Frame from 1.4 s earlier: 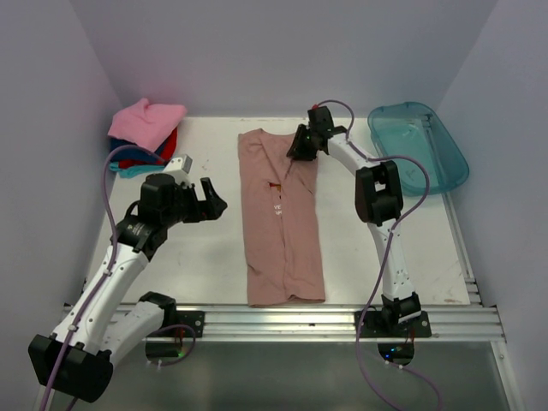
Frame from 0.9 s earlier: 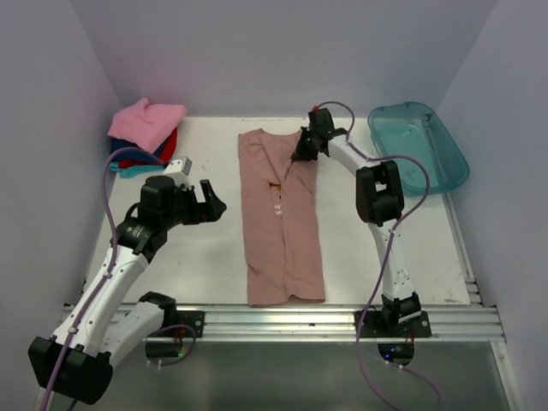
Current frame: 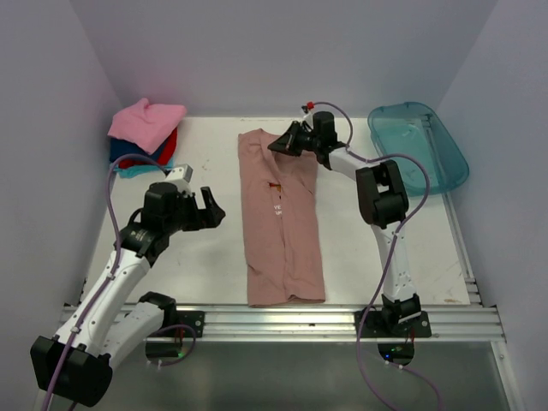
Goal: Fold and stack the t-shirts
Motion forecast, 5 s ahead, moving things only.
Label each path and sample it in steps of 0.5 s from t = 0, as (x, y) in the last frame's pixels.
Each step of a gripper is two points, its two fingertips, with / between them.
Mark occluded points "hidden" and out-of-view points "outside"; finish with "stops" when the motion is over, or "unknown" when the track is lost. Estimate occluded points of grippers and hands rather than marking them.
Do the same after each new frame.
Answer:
dusty pink t-shirt: (281, 217) (281, 217) (282, 217) (282, 218) (282, 218) (282, 218) (282, 218) (282, 218) (281, 218) (280, 213) (278, 201)
robot's left gripper: (198, 215)/(224, 213) (198, 215)/(224, 213) (198, 218)/(223, 216) (199, 211)/(224, 211) (227, 271)/(245, 269) (248, 295)/(268, 297) (246, 295)/(262, 293) (252, 296)/(261, 294) (253, 298)/(253, 298) (254, 290)/(254, 290) (243, 255)/(243, 255)
robot's right gripper: (269, 148)/(269, 148) (255, 171)/(255, 171) (245, 174)/(258, 178) (254, 170)/(265, 172) (308, 264)/(331, 262) (328, 287)/(339, 289) (320, 292)/(333, 295) (319, 296)/(326, 298) (321, 298)/(321, 298) (321, 285)/(321, 285) (314, 255)/(314, 255)

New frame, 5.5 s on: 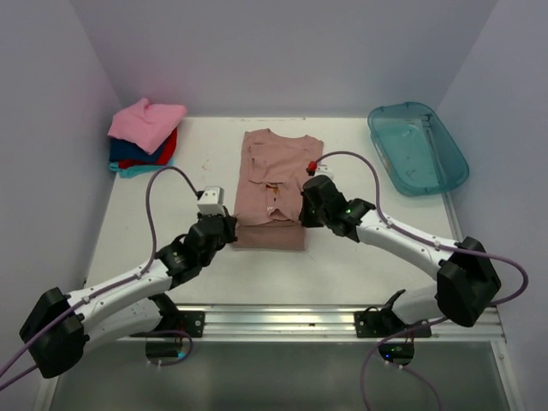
robot's left gripper: (234, 218)/(234, 218) (231, 160)/(253, 158) (225, 163)/(250, 162) (216, 219)/(240, 216) (223, 220)/(245, 218) (239, 221)/(252, 220) (241, 221)/(253, 220) (242, 221)/(253, 220) (248, 223)/(248, 223) (248, 227)/(248, 227) (238, 236)/(238, 236)
robot's right gripper: (301, 216)/(301, 216) (290, 169)/(304, 170) (298, 181)/(326, 182) (302, 217)/(321, 222) (301, 219)/(308, 222) (311, 224)/(311, 224) (305, 222)/(317, 227) (300, 217)/(307, 220) (307, 221)/(307, 221) (318, 223)/(318, 223) (318, 229)/(318, 229)

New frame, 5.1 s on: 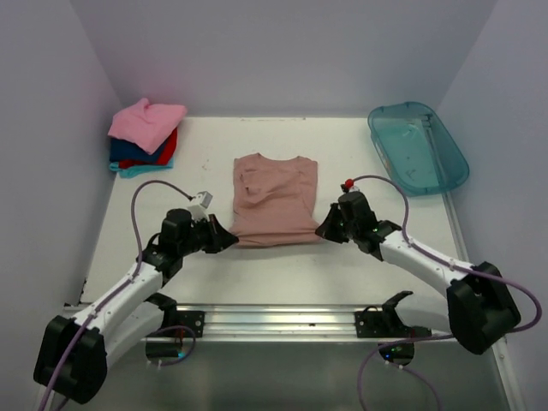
dusty pink t-shirt: (275, 202) (281, 223) (282, 217) (284, 200) (285, 186) (285, 186) (287, 191) (286, 210) (286, 220) stops
robot's left gripper: (236, 238)/(236, 238) (234, 260)/(234, 260) (235, 238)/(235, 238) (248, 165)/(252, 164) (229, 146)/(253, 142) (271, 172)/(282, 171) (285, 207)/(292, 206) (289, 238)/(299, 239) (251, 223)/(276, 221) (233, 241)/(259, 237) (267, 217)/(285, 213)
robot's right gripper: (318, 231)/(318, 231) (323, 250)/(323, 250) (324, 240)/(324, 240) (324, 175)/(326, 176) (317, 151)/(343, 159) (315, 169)/(315, 169) (307, 186)/(307, 186) (310, 191)/(310, 191) (297, 205)/(297, 205) (293, 226)/(293, 226) (293, 226)/(293, 226)

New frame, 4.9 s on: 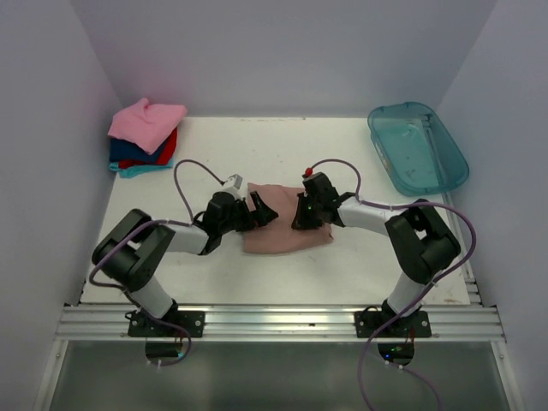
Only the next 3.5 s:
dusty pink t-shirt: (286, 219) (293, 220) (275, 224) (205, 145) (144, 88) (147, 128) stops
robot's left gripper: (257, 221)/(277, 216) (288, 219)/(288, 219) (271, 216)/(272, 216) (195, 133)/(196, 133) (132, 77)/(133, 75) (138, 138)/(141, 119) (118, 113)/(123, 88) (231, 197)/(251, 196)
robot's right gripper: (293, 226)/(293, 226) (293, 226)/(293, 226) (291, 214)/(308, 213) (311, 231)/(329, 229) (319, 242)/(337, 241) (323, 248)/(341, 246) (318, 253)/(339, 251) (317, 242)/(343, 238)

